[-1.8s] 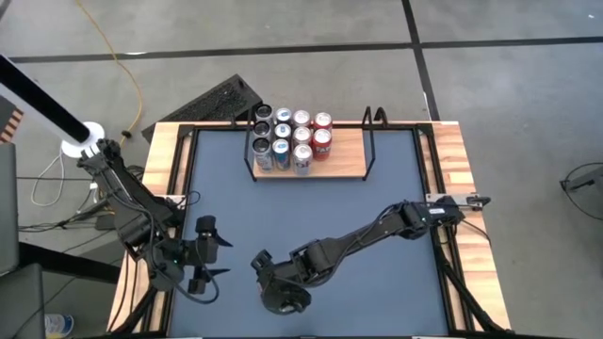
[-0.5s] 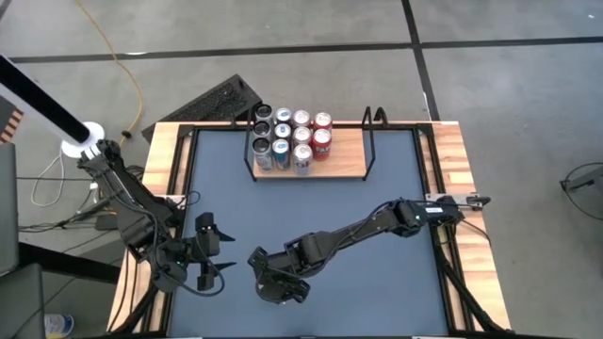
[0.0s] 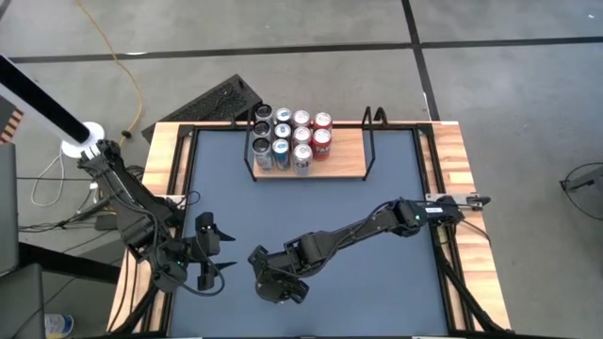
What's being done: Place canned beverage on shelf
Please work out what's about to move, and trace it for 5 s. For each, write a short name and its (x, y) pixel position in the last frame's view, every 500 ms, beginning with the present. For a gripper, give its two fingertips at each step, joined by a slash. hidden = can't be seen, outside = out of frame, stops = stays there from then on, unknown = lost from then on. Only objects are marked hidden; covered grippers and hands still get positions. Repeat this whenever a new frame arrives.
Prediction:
robot's left gripper: (236, 241)/(237, 263) (236, 241)/(237, 263) (237, 241)/(236, 263) (237, 241)/(236, 263) (237, 241)/(235, 263) (236, 239)/(234, 260) (236, 239)/(234, 260) (237, 233)/(236, 255) (238, 218)/(238, 238) (237, 214)/(238, 235) (238, 210)/(239, 231)
robot's right gripper: (274, 291)/(259, 278) (270, 272)/(262, 257) (285, 250)/(280, 234) (293, 242)/(288, 226) (312, 222)/(307, 206) (311, 211)/(305, 196) (318, 187)/(315, 171) (352, 180)/(349, 164) (347, 171)/(338, 159) (344, 166)/(335, 154) (343, 164)/(334, 151)

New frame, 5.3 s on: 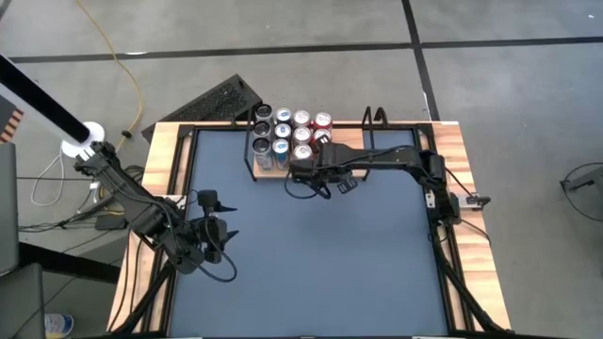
robot's left gripper: (238, 210)/(239, 231) (239, 211)/(240, 231) (240, 205)/(242, 226) (240, 205)/(242, 225) (240, 205)/(242, 225) (240, 203)/(242, 223) (240, 203)/(242, 223) (239, 202)/(242, 222) (239, 202)/(242, 222) (239, 202)/(242, 222) (234, 197)/(237, 218)
robot's right gripper: (341, 166)/(332, 153) (339, 169)/(332, 154) (336, 169)/(328, 151) (335, 162)/(331, 141) (341, 174)/(347, 164) (338, 171)/(339, 170) (328, 174)/(328, 174) (327, 178)/(327, 178) (321, 167)/(321, 167) (329, 175)/(329, 175) (343, 161)/(343, 161)

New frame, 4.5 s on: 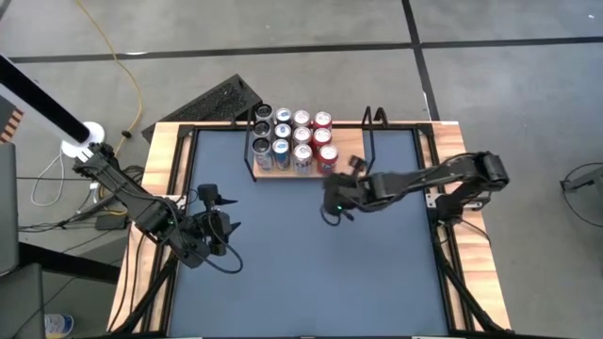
robot's left gripper: (239, 202)/(242, 222) (234, 197)/(237, 218) (234, 197)/(237, 218) (236, 200)/(238, 221) (208, 185)/(204, 206) (199, 164)/(201, 185) (201, 185)/(195, 205) (213, 195)/(206, 214) (220, 208)/(211, 226) (195, 248)/(175, 263) (208, 256)/(190, 270)
robot's right gripper: (329, 175)/(329, 175) (343, 161)/(343, 161) (334, 160)/(334, 160) (342, 167)/(342, 167) (369, 153)/(369, 153) (395, 145)/(395, 145) (397, 152)/(397, 152) (398, 172)/(398, 172) (399, 179)/(399, 179) (405, 195)/(405, 195) (379, 178)/(379, 178)

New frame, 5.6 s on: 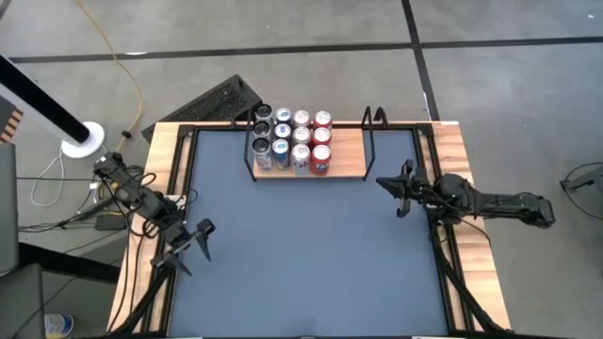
robot's left gripper: (211, 261)/(194, 275) (212, 263)/(195, 276) (221, 253)/(207, 268) (224, 249)/(211, 265) stops

